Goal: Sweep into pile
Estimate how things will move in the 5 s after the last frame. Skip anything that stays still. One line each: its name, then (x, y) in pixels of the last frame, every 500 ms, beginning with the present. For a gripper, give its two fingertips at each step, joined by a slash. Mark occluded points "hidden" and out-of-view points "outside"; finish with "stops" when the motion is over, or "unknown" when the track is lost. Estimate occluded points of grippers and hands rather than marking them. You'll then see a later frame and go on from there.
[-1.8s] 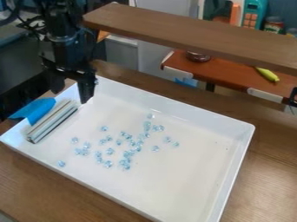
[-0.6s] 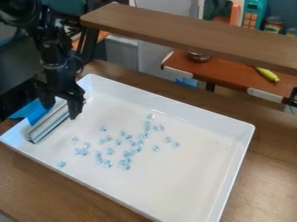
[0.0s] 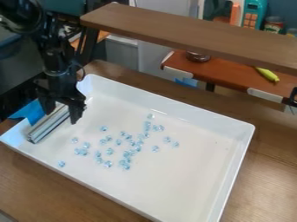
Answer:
silver metal bar: (52, 121) (52, 121) (52, 121) (54, 124) (58, 130) (73, 139) (93, 149) (124, 161) (133, 150) (136, 133) (138, 115)
blue translucent beads: (124, 145) (124, 145) (124, 145) (124, 145) (124, 145) (126, 146) (129, 148) (142, 159) (157, 166) (170, 171) (184, 177)
black robot gripper: (48, 114)/(73, 124) (46, 112)/(71, 123) (45, 114)/(70, 126) (42, 123)/(62, 133) (44, 132)/(58, 141) (58, 141)/(72, 151) (78, 152)/(91, 162) (108, 167)/(122, 177) (117, 156)/(132, 165) (120, 137)/(135, 145) (123, 119)/(138, 126)

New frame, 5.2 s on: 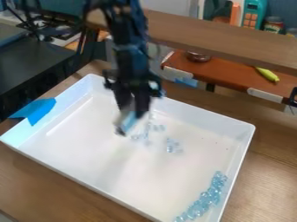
silver metal bar: (139, 108) (118, 105) (97, 102) (112, 115) (127, 122) (146, 134) (173, 154) (199, 176) (183, 150) (124, 116) (75, 103)
blue translucent beads: (189, 179) (189, 179) (189, 179) (189, 179) (190, 179) (193, 182) (199, 189) (206, 196) stops
black robot gripper: (124, 111)/(140, 118) (105, 107)/(118, 115) (85, 103)/(97, 113) (101, 117)/(112, 126) (116, 125)/(126, 134) (135, 135)/(144, 146) (161, 155)/(171, 167) (185, 175)/(197, 188) (172, 149)/(184, 161) (111, 118)/(123, 128) (61, 105)/(73, 114)

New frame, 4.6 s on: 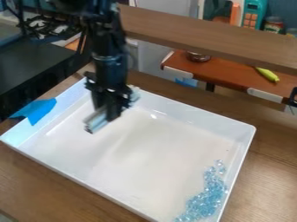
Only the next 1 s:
silver metal bar: (112, 110) (74, 105) (70, 115)
black robot gripper: (98, 111)/(111, 121) (60, 106)/(73, 115) (55, 114)/(70, 122)

